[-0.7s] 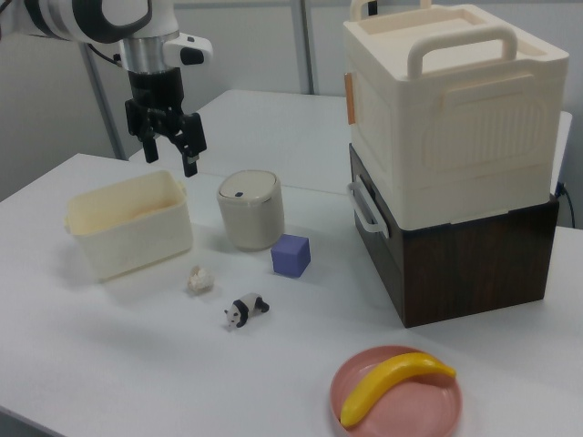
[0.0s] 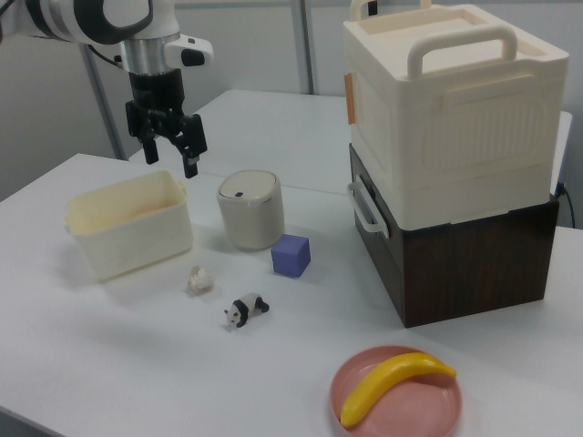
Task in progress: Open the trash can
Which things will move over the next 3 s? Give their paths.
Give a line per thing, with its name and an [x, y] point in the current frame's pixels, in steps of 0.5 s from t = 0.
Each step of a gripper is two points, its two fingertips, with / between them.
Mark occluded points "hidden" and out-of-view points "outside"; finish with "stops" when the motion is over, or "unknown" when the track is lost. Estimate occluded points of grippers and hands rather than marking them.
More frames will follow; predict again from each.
beige trash can lid: [248, 185] [248, 185] [248, 185] [248, 185] [248, 185] [248, 186] [250, 165]
gripper: [193, 176]/[157, 164] [184, 179]/[166, 173] [191, 172]/[190, 171] [227, 160]/[226, 160] [247, 190]/[247, 190] [246, 191]/[245, 191] [227, 153]/[227, 153]

